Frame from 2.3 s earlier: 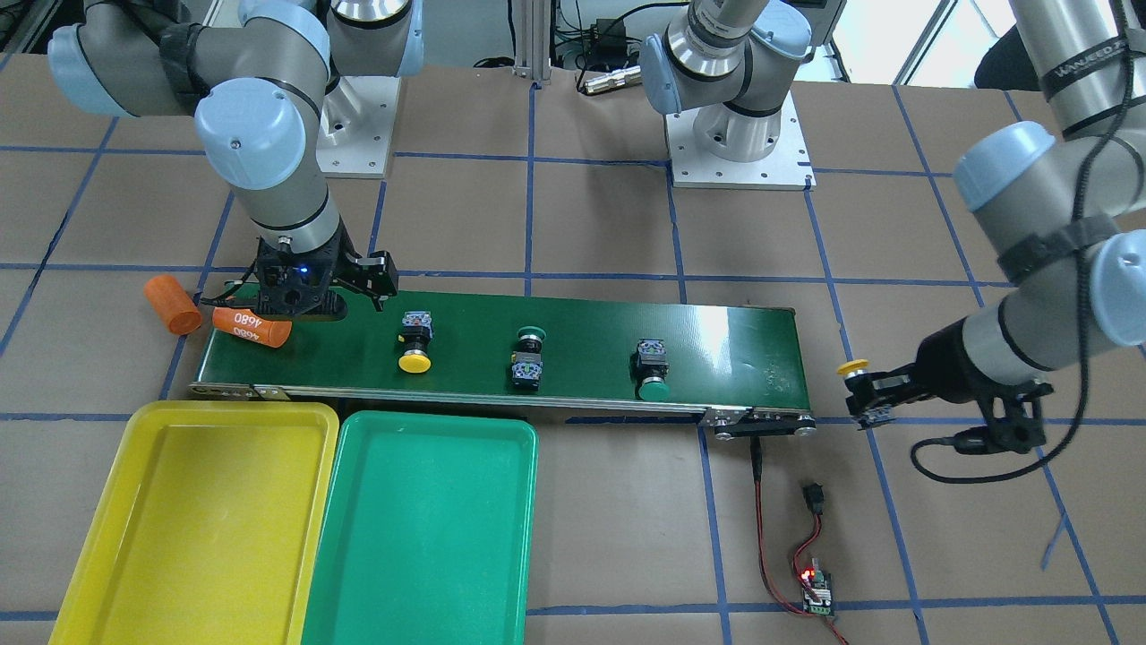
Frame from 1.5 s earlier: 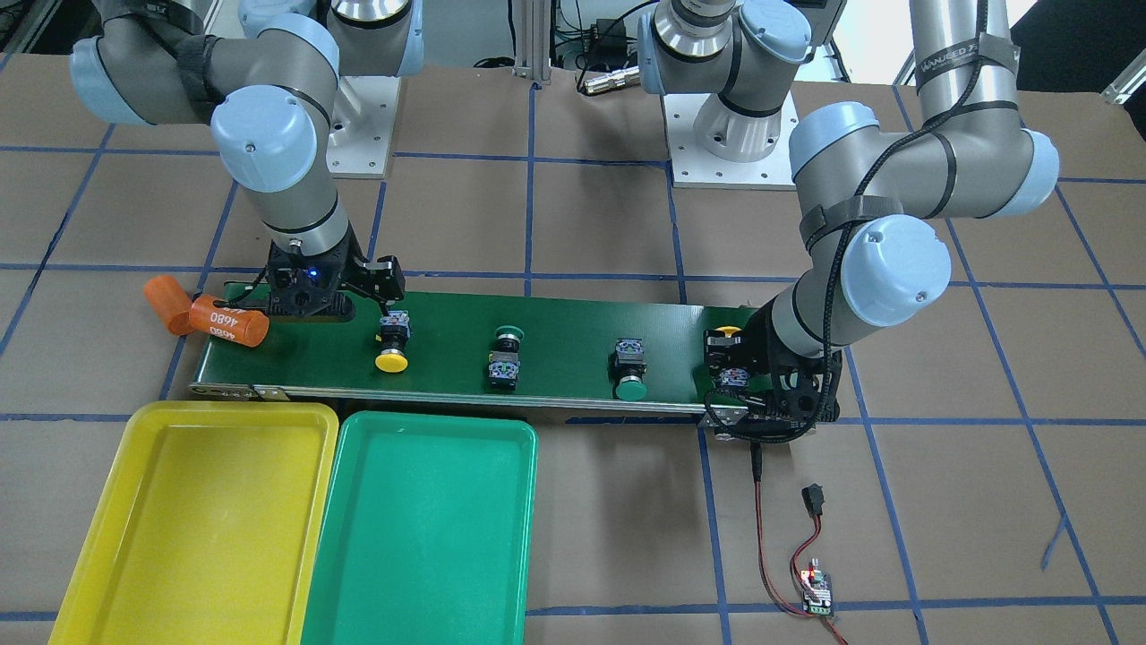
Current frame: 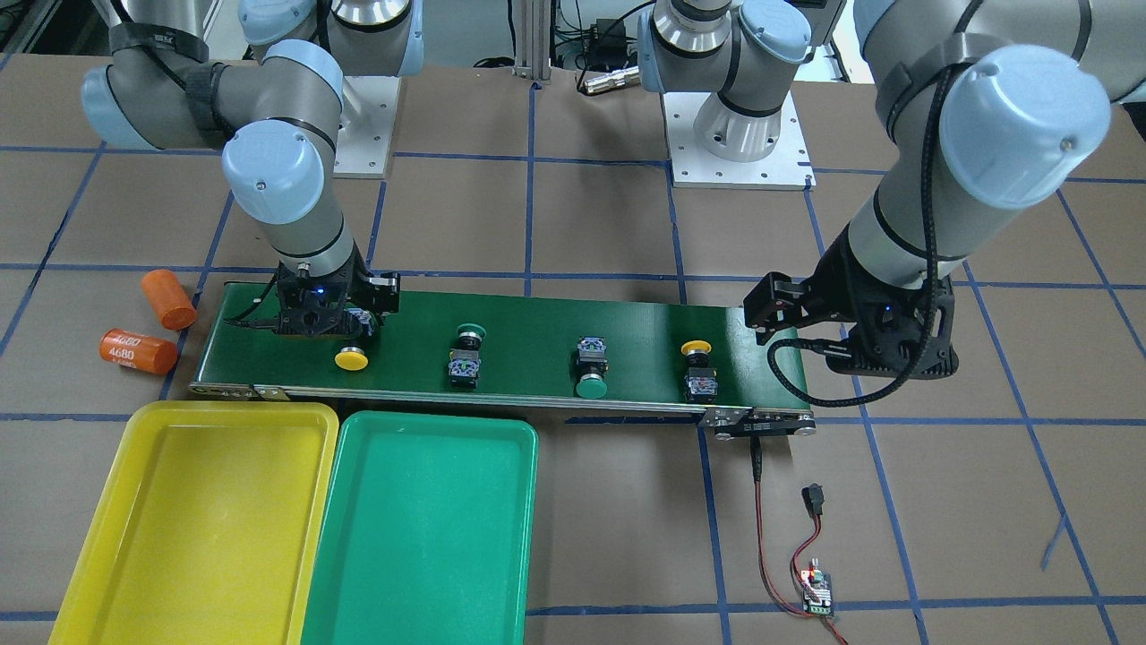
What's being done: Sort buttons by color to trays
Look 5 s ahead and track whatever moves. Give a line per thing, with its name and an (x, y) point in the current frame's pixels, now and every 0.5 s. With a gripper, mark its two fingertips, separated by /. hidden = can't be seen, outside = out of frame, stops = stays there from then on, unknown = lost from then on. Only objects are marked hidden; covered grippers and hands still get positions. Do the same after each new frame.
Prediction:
yellow push button: (355, 340) (284, 369) (213, 398) (159, 454) (146, 496) (163, 495) stops
green push button: (466, 355) (453, 355) (441, 355) (425, 354) (409, 353) (394, 353) (380, 352) (365, 351) (350, 365) (335, 387) (320, 409)
green push button: (591, 367) (578, 367) (566, 366) (551, 366) (534, 365) (520, 364) (506, 363) (492, 362) (478, 361) (465, 361) (452, 360)
yellow push button: (698, 371) (686, 370) (673, 369) (658, 369) (642, 368) (629, 367) (615, 366) (601, 366) (588, 366) (574, 366) (561, 366)
orange cylinder with white print: (138, 351) (132, 360) (126, 369) stops
robot's left gripper: (844, 343)/(760, 339) (823, 365)/(740, 368) (815, 342)/(731, 345) (749, 344)/(669, 353) (764, 351)/(682, 355) (771, 342)/(689, 344) (768, 346)/(689, 347) (772, 340)/(693, 341) (772, 340)/(693, 340) (773, 341)/(693, 340) (795, 351)/(716, 355)
robot's right gripper: (377, 316)/(331, 318) (350, 329)/(320, 331) (228, 376)/(194, 379) (163, 459)/(128, 463) (180, 461)/(124, 470) (222, 404)/(149, 414) (287, 372)/(213, 378) (347, 355)/(275, 357) (366, 352)/(297, 354) (356, 357)/(316, 358) (340, 405)/(308, 406)

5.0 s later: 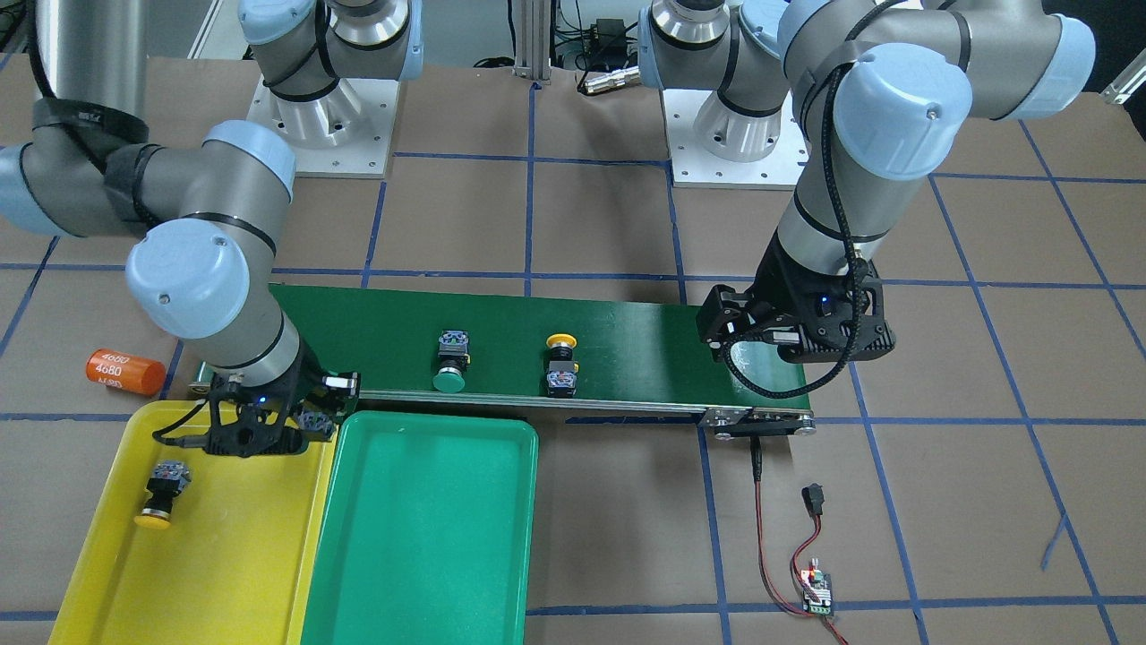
green push button: (319, 410) (322, 486) (353, 500) (387, 508) (396, 511) stops
green push button: (451, 360) (438, 360) (426, 359) (415, 359) (401, 358) (386, 357) (373, 357) (361, 357) (349, 357) (341, 357) (332, 357)
yellow push button: (561, 366) (547, 364) (536, 363) (526, 362) (512, 362) (497, 362) (484, 361) (472, 360) (460, 360) (450, 359) (440, 359)
robot's left gripper: (796, 351)/(717, 355) (796, 334)/(717, 337) (809, 293)/(727, 296) stops
robot's right gripper: (339, 412)/(306, 414) (341, 491)/(307, 493) (363, 486)/(301, 491) (340, 424)/(263, 431) (335, 345)/(263, 350) (341, 331)/(271, 335) (344, 329)/(274, 334) (346, 329)/(276, 334) (353, 330)/(284, 334) (364, 340)/(299, 344) (347, 354)/(317, 355)

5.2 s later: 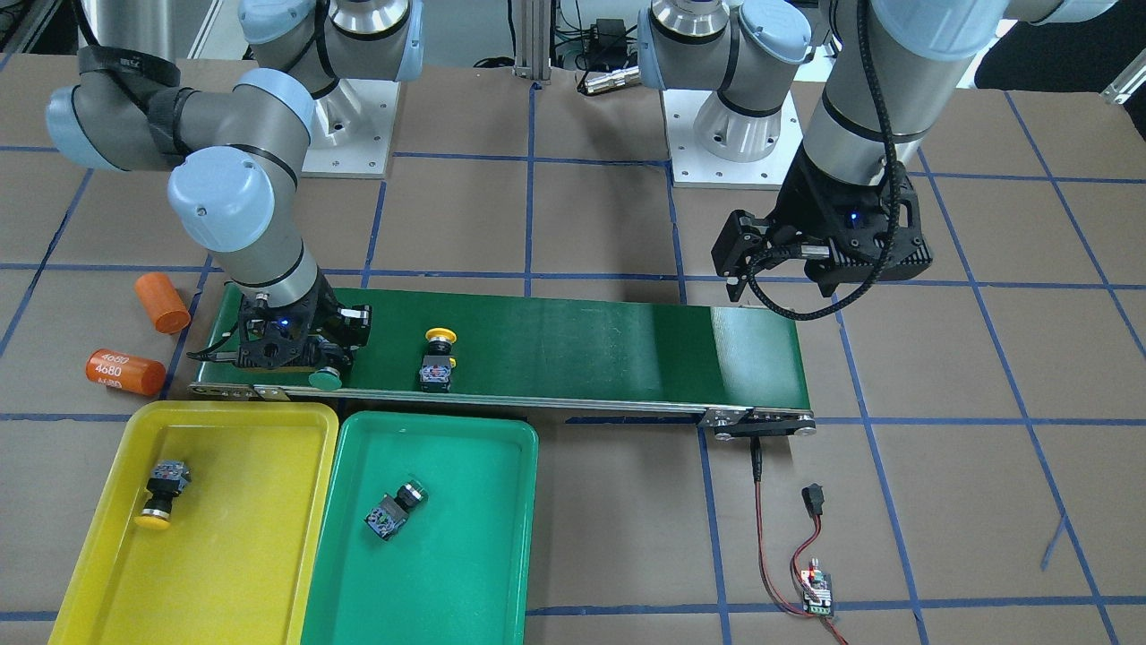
green push button: (329, 357) (342, 427) (354, 497) (356, 509) stops
yellow push button: (437, 358) (424, 358) (411, 357) (392, 357) (379, 357) (366, 357) (353, 357) (341, 357) (313, 382) (262, 448) (222, 500)
robot's right gripper: (343, 362)/(312, 364) (343, 457)/(310, 460) (378, 475)/(318, 484) (335, 413)/(268, 419) (318, 363)/(257, 366) (367, 351)/(308, 352) (378, 350)/(323, 351) (367, 362)/(335, 363) (319, 402)/(287, 403) (235, 494)/(201, 496) (241, 479)/(170, 483)

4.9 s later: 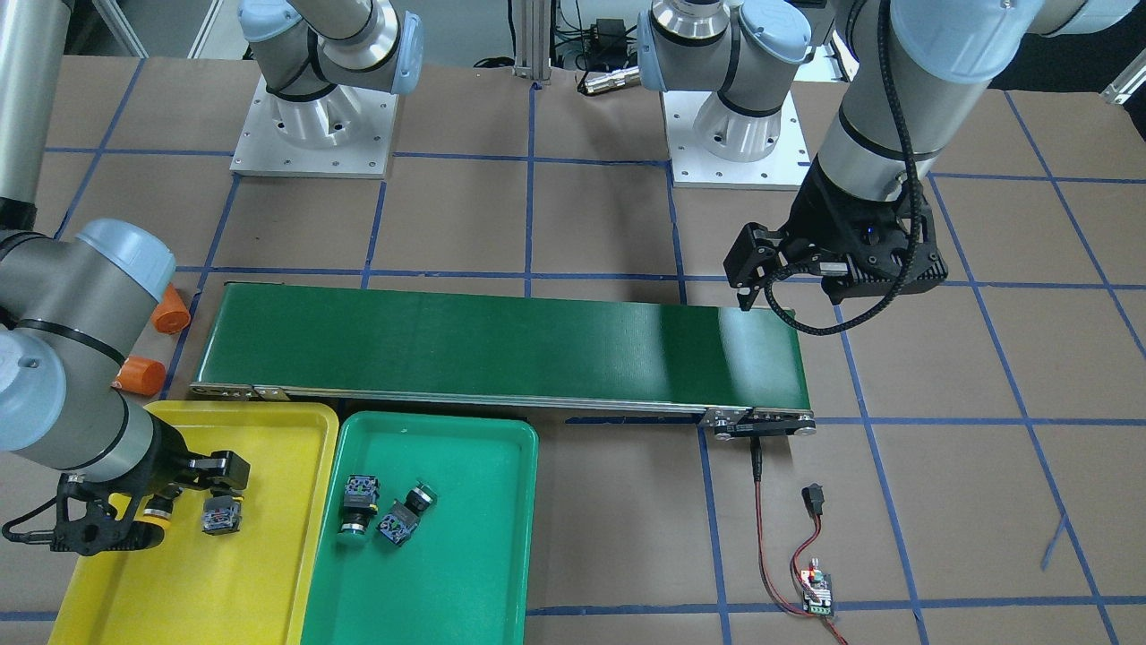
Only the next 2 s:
robot's left gripper: (826, 300)/(744, 305) (828, 299)/(746, 305) (844, 300)/(764, 307) stops
robot's right gripper: (238, 488)/(178, 491) (284, 405)/(198, 408) (328, 260)/(233, 262) (327, 227)/(230, 229) (328, 229)/(231, 232)

